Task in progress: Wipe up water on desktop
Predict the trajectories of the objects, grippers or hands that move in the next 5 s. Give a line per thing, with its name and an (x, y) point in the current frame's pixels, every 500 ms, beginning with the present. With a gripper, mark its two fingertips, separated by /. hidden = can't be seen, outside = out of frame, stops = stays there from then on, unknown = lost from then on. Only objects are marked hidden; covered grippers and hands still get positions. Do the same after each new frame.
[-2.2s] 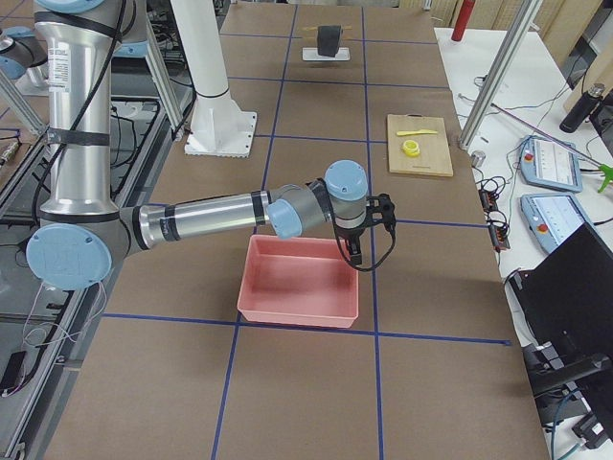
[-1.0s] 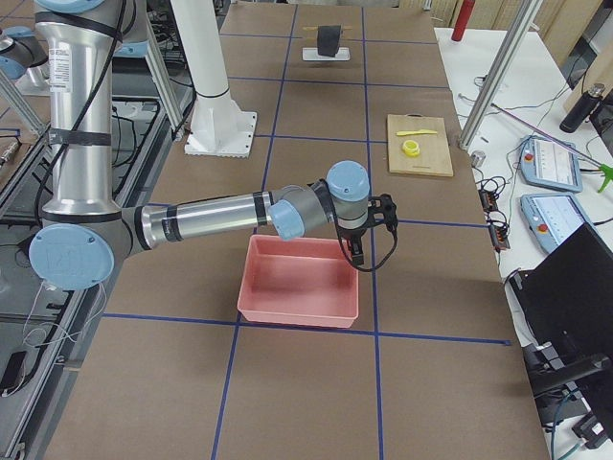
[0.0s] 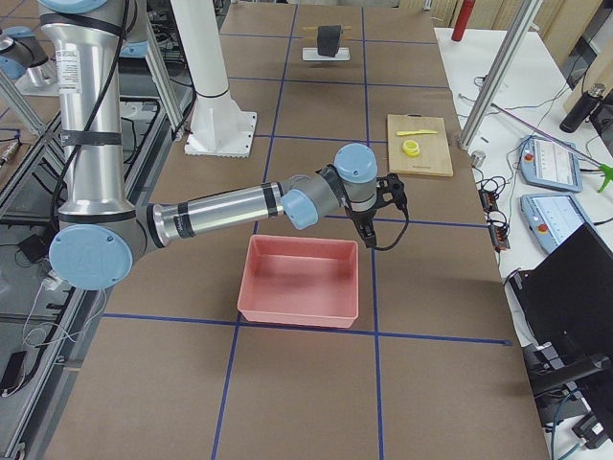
robot's left gripper: outside outside outside/(347, 6) (336, 12)/(338, 19) (333, 19)/(335, 27) (332, 25)/(334, 31) (332, 30)/(334, 36) stops
robot's right gripper: (359, 215)/(368, 243) (358, 204)/(369, 231) (354, 201)/(365, 229) (354, 197)/(363, 225) (354, 198)/(363, 225) (353, 198)/(362, 226) (352, 199)/(360, 227) stops

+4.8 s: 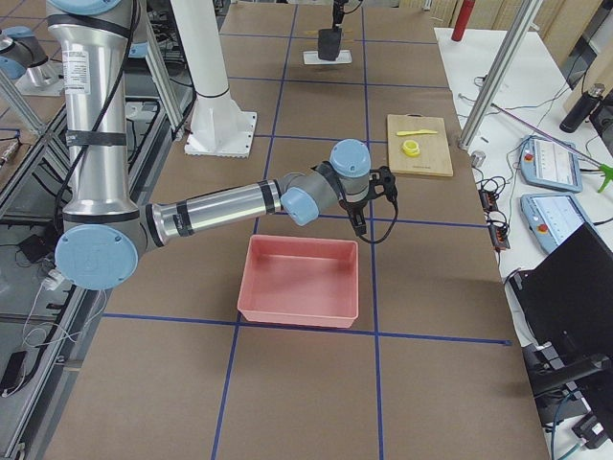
dark gray cloth: (329, 44) (329, 43) (336, 48) (348, 56) (353, 75) (354, 100) (347, 105) (342, 103) (338, 99) (339, 115) (332, 142)
robot's left gripper: (333, 32)/(334, 35) (333, 33)/(333, 34) (335, 30)/(335, 30) (354, 36)/(354, 36) (360, 68)/(360, 68) (359, 90)/(360, 90) (352, 90)/(352, 90) (346, 90)/(346, 90) (344, 90)/(345, 90) (348, 72)/(360, 71) (359, 53)/(372, 51)
robot's right gripper: (350, 202)/(358, 229) (350, 202)/(358, 229) (351, 198)/(359, 226) (360, 165)/(367, 190) (346, 110)/(354, 131) (333, 86)/(341, 105) (332, 87)/(340, 105) (329, 90)/(335, 105) (330, 95)/(331, 96) (330, 101)/(330, 102) (333, 130)/(333, 131)

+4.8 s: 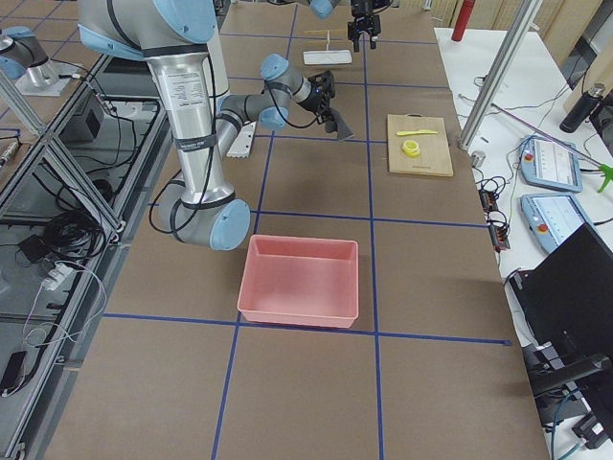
dark gray cloth: (339, 125) (319, 173) (313, 172) (309, 164) (306, 158) (306, 155) (307, 153) (305, 173) (308, 202) (309, 230) (303, 261)
robot's left gripper: (356, 56)/(371, 54) (361, 51)/(372, 51) (364, 47)/(374, 47) (366, 41)/(376, 40) (369, 33)/(379, 32) (371, 24)/(379, 25) (370, 16)/(374, 19) (368, 13)/(371, 17) stops
robot's right gripper: (334, 118)/(334, 119) (319, 163)/(319, 163) (308, 189)/(308, 189) (305, 157)/(304, 158) (310, 157)/(310, 157) (307, 183)/(307, 184) (304, 149)/(304, 150) (304, 161)/(303, 162) (307, 188)/(307, 189) (302, 223)/(302, 224) (290, 254)/(290, 255)

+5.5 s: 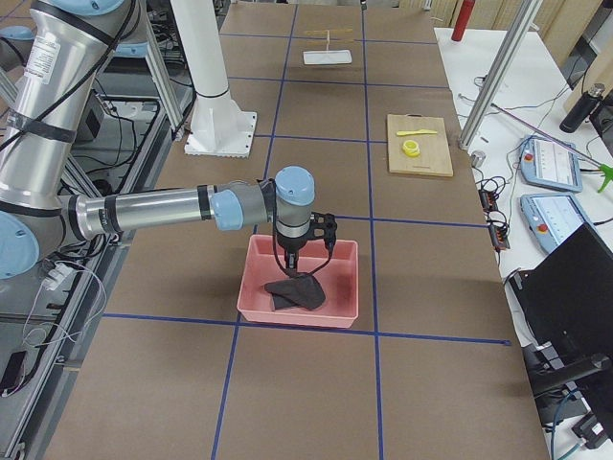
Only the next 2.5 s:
robot's left gripper: (362, 8)/(363, 14) (354, 7)/(352, 15) (347, 5)/(345, 12) stops
robot's right gripper: (291, 254)/(291, 272) (303, 249)/(304, 277) (307, 246)/(310, 275) (306, 243)/(309, 272) stops

